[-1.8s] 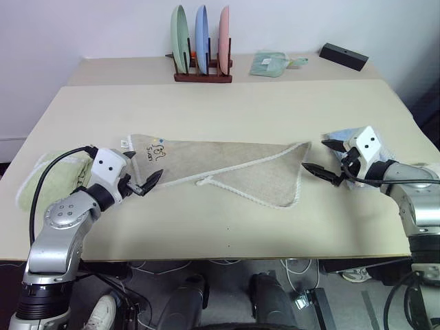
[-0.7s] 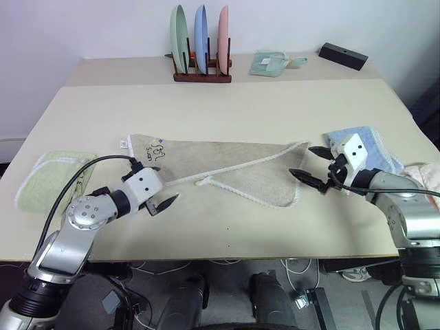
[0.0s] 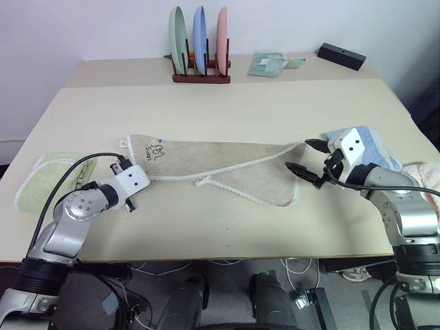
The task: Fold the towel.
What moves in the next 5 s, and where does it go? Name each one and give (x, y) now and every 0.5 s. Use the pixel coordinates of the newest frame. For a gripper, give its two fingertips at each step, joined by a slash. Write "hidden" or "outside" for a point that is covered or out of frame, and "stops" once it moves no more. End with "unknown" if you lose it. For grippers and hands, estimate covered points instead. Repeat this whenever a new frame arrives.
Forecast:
beige towel with white trim: (221, 167) (219, 168) (217, 168) (214, 161) (211, 150) (205, 158) (204, 161) (203, 165) (204, 164) (208, 163) (209, 163)
left gripper: (144, 177)/(147, 179) (140, 178)/(143, 180) (136, 179)/(138, 181) (126, 174)/(129, 177) (114, 167)/(116, 170) (110, 171)/(113, 174) (115, 168)/(117, 171) (119, 166)/(122, 168) (95, 147)/(113, 151) (161, 157)/(180, 176) (209, 168)/(224, 194)
right gripper: (305, 141)/(285, 163) (296, 142)/(286, 156) (288, 143)/(288, 149) (289, 146)/(290, 150) (292, 150)/(294, 154) (291, 154)/(294, 158) (286, 147)/(287, 151) (280, 140)/(280, 144) (290, 113)/(285, 133) (299, 138)/(283, 152) (289, 158)/(279, 163)

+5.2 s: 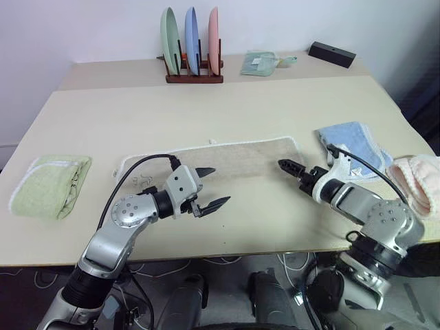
beige towel with white trim: (209, 163) (210, 162) (253, 160) (225, 166) (224, 167) (223, 166) (223, 166) (225, 166) (226, 167) (220, 164) (207, 158)
left gripper: (216, 170)/(231, 197) (212, 169)/(228, 195) (211, 170)/(226, 196) (212, 168)/(227, 195) (208, 171)/(225, 196) (201, 173)/(219, 196) (187, 184)/(207, 204) (175, 187)/(180, 185) (170, 169)/(174, 169) (178, 160)/(182, 163) (198, 137)/(201, 139)
right gripper: (281, 161)/(278, 162) (290, 159)/(287, 157) (327, 138)/(325, 141) (255, 169)/(253, 171) (257, 160)/(249, 168) (257, 150)/(255, 152) (257, 152)/(252, 158) (243, 140)/(234, 175) (234, 152)/(228, 188) stops

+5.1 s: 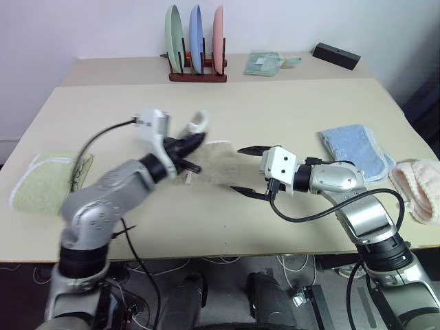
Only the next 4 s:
beige towel with white trim: (204, 157) (206, 162) (204, 163) (202, 164) (201, 164) (199, 165) (214, 153) (299, 108) (355, 147)
left gripper: (202, 133)/(205, 135) (226, 157)/(230, 159) (190, 141)/(199, 145) (177, 148)/(180, 150) (176, 165)/(179, 167) (161, 173)/(164, 175) (172, 173)/(174, 176) (187, 165)/(189, 168) (206, 164)/(209, 167)
right gripper: (237, 151)/(230, 186) (241, 151)/(233, 185) (227, 144)/(223, 160) (220, 149)/(216, 155) (225, 162)/(219, 169) (224, 166)/(221, 163) (228, 154)/(226, 155) (310, 112)/(307, 114) (365, 160)/(362, 163)

